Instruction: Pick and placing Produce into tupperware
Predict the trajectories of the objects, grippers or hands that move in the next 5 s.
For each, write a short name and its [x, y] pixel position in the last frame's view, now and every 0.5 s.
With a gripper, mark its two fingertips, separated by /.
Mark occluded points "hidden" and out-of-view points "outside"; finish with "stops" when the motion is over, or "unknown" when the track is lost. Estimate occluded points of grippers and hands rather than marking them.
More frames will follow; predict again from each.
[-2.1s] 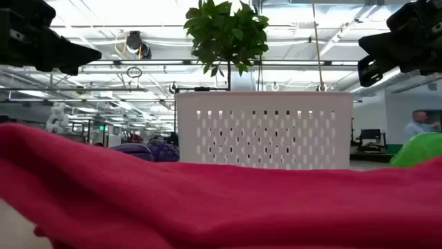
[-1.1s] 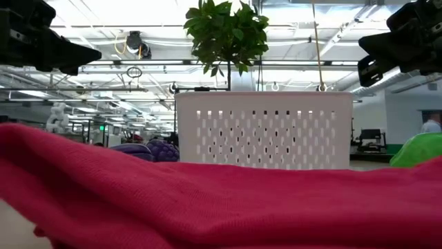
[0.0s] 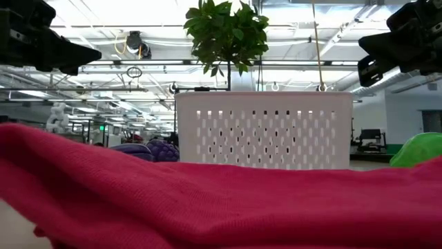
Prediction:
robot's left gripper: [99, 55]/[98, 54] [99, 55]/[98, 54] [99, 55]/[98, 54] [99, 54]/[98, 53] [102, 50]/[101, 49] [111, 35]/[111, 33] [125, 28]/[125, 27] [135, 34]/[135, 33] [141, 34]/[141, 33] [150, 35]/[150, 33] [167, 48]/[167, 47]

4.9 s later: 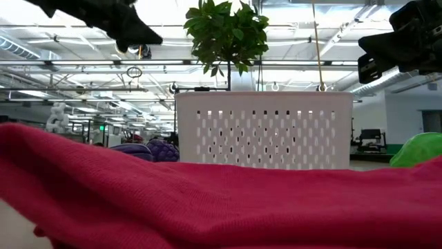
robot's left gripper: [163, 44]/[163, 42] [181, 58]/[181, 57] [186, 67]/[186, 66] [183, 82]/[182, 81] [177, 89]/[171, 85] [167, 105]/[160, 101] [171, 118]/[163, 116] [171, 143]/[155, 146] [172, 150]/[154, 155] [172, 162]/[154, 169] [168, 164]/[154, 169]
robot's right gripper: [360, 45]/[360, 45] [360, 45]/[360, 45] [360, 45]/[360, 45] [360, 45]/[360, 45] [360, 45]/[360, 45] [360, 46]/[360, 46] [360, 47]/[360, 47] [358, 53]/[358, 53] stops

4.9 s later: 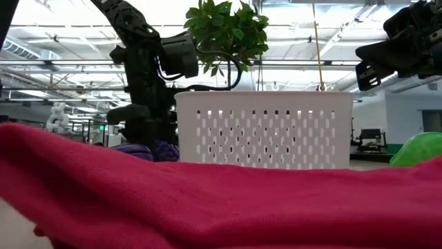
purple grape bunch: [164, 152] [164, 152] [170, 129] [168, 109] [167, 94] [170, 71] [182, 54] [197, 44] [213, 33] [249, 30] [263, 27]
robot's left gripper: [170, 163]/[153, 170] [166, 163]/[156, 167] [175, 138]/[165, 141] [176, 115]/[168, 115] [176, 105]/[168, 105] [178, 78]/[172, 76] [182, 69]/[175, 66] [204, 61]/[200, 54] [221, 45]/[218, 34] [256, 38]/[255, 28] [276, 34]/[276, 24]

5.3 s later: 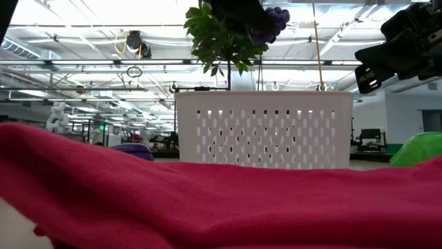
purple grape bunch: [268, 26] [264, 43] [260, 60] [256, 77] [258, 93] [262, 104] [261, 115] [260, 120] [256, 129] [251, 136] [245, 141]
robot's left gripper: [275, 38]/[274, 29] [269, 81]/[264, 74] [266, 99]/[253, 100] [266, 88]/[248, 88] [273, 105]/[246, 108] [281, 115]/[252, 122] [279, 125]/[252, 130] [280, 127]/[258, 131] [273, 140]/[250, 144] [263, 152]/[239, 155] [256, 154]/[231, 155]

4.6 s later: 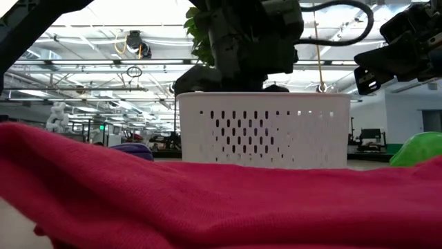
purple grape bunch: [250, 138] [244, 142] [242, 142] [242, 142] [242, 143] [241, 144] [239, 149] [234, 151] stops
robot's left gripper: [264, 152]/[240, 155] [251, 155]/[226, 155] [248, 155]/[223, 155] [252, 155]/[228, 155] [251, 155]/[227, 154] [252, 154]/[229, 154] [256, 154]/[226, 154] [263, 123]/[237, 121] [260, 106]/[253, 105] [261, 99]/[261, 99] [249, 28]/[249, 28]

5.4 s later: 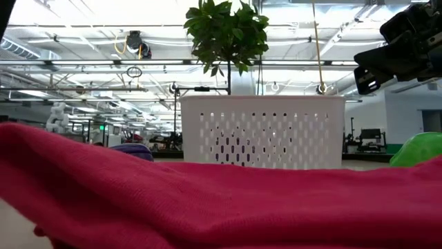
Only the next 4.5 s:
robot's left gripper: outside outside outside outside [128, 25]/[128, 25] [117, 49]/[117, 49] [117, 62]/[117, 62] [117, 69]/[117, 69] stops
robot's right gripper: [356, 61]/[356, 61] [356, 60]/[356, 60] [356, 61]/[356, 61] [355, 60]/[355, 60] [355, 59]/[355, 59] [355, 54]/[355, 54] [355, 53]/[355, 53] [355, 48]/[355, 48] [355, 22]/[355, 22] outside

